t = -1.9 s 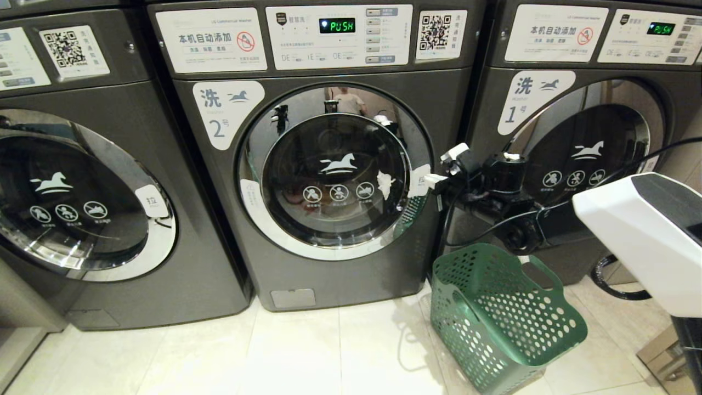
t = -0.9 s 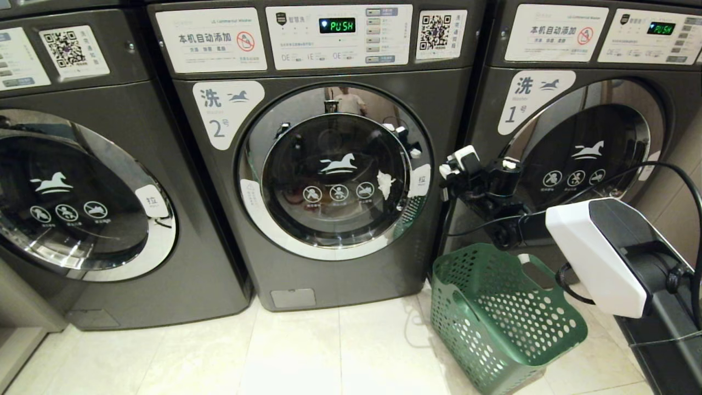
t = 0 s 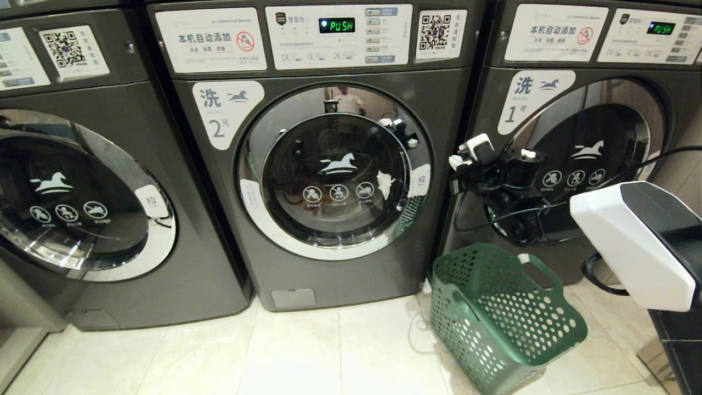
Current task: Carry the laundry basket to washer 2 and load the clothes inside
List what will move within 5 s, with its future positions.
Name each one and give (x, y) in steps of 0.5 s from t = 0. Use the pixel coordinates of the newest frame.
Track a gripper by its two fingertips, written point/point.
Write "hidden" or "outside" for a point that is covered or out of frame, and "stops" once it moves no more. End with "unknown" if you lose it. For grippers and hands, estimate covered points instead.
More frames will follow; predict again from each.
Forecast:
robot's right gripper: (458, 153)/(459, 153) (458, 165)/(460, 164) (458, 167)/(459, 166) (454, 188)/(456, 187) (442, 186)/(443, 185) (433, 173)/(434, 173) (428, 172)/(429, 171) (422, 185)/(423, 185) (408, 97)/(409, 96) outside (518, 37)/(521, 36)

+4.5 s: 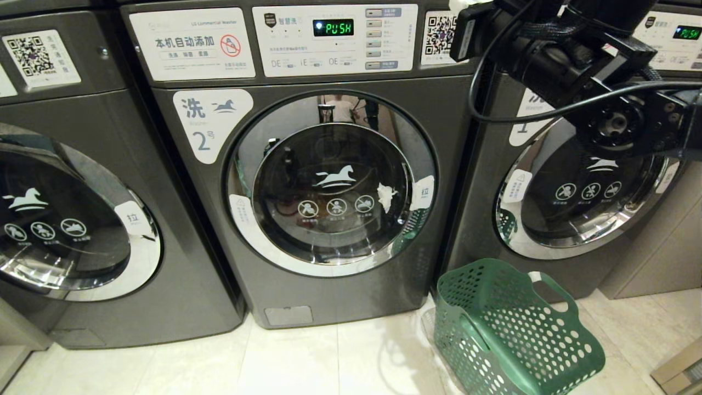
robot's right gripper: outside (522, 36)/(524, 35) (534, 33)/(536, 32) (535, 32)/(538, 31) (540, 19)/(543, 19) outside (473, 17)/(475, 17) (461, 36)/(463, 36) (453, 42)/(455, 42) (454, 52)/(455, 52) (456, 50)/(457, 50)

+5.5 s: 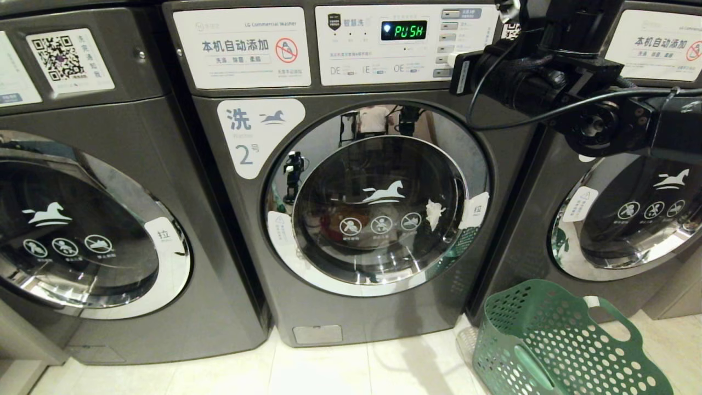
robot's right gripper: (463, 53)/(465, 52) (473, 48)/(475, 47) (465, 53)/(467, 53) (459, 62)/(461, 61) (454, 64)/(456, 63) (450, 68)/(452, 67) (457, 67)/(459, 67) (459, 67)/(461, 67) (454, 67)/(456, 66) stops

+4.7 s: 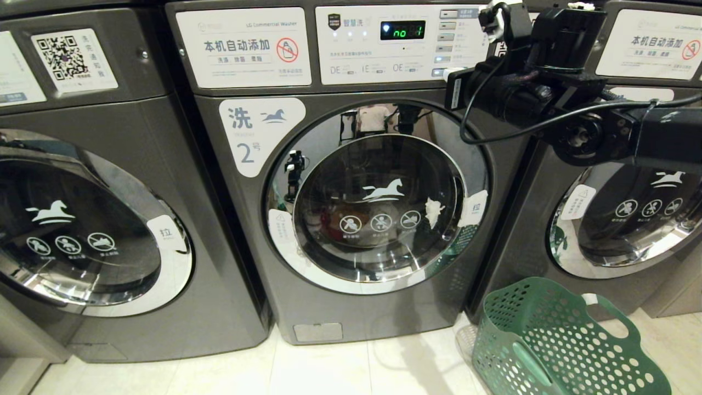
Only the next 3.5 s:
robot's right gripper: (450, 69)/(452, 69) (452, 69)/(453, 68) (476, 81)/(477, 80) (491, 81)/(493, 80) (531, 195)/(533, 194) (607, 312)/(609, 311) outside outside

